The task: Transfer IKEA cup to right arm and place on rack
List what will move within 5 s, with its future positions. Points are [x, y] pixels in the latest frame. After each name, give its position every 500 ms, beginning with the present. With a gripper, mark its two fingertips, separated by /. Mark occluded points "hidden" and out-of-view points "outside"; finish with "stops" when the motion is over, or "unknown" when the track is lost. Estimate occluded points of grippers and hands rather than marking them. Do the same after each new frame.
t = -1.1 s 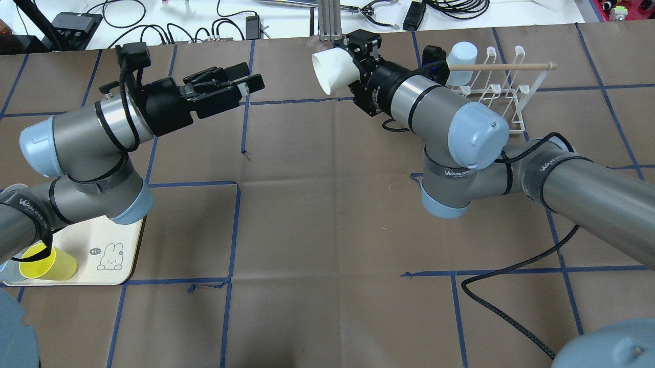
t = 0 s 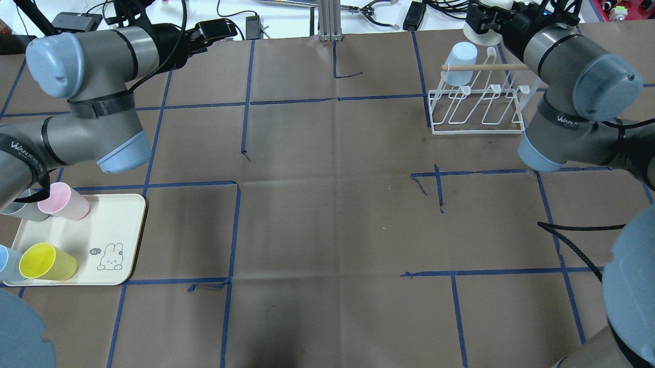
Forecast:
white cup: [483, 28] hidden hidden hidden [529, 21] [520, 41] [512, 63] stops
robot's left gripper: [206, 46]/[233, 30] [203, 83]/[238, 69] [175, 96]/[218, 89] [156, 97]/[204, 94] [153, 113]/[202, 110] [151, 130]/[201, 127] stops
robot's right gripper: [471, 0]/[500, 0] outside [522, 0]/outside [516, 10]/[545, 5] [511, 20]/[539, 16] [509, 24]/[538, 20] [506, 27]/[544, 21] [512, 8]/[553, 1] outside [521, 12]/[563, 14] [523, 63]/[568, 69]

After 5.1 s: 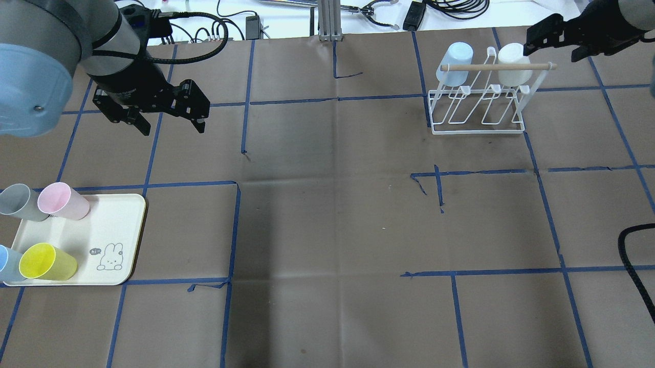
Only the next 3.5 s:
robot's right gripper: [518, 77]/[563, 83] [468, 121]/[517, 121] [467, 120]/[521, 118] [455, 115]/[511, 115] [444, 117]/[499, 116] stops

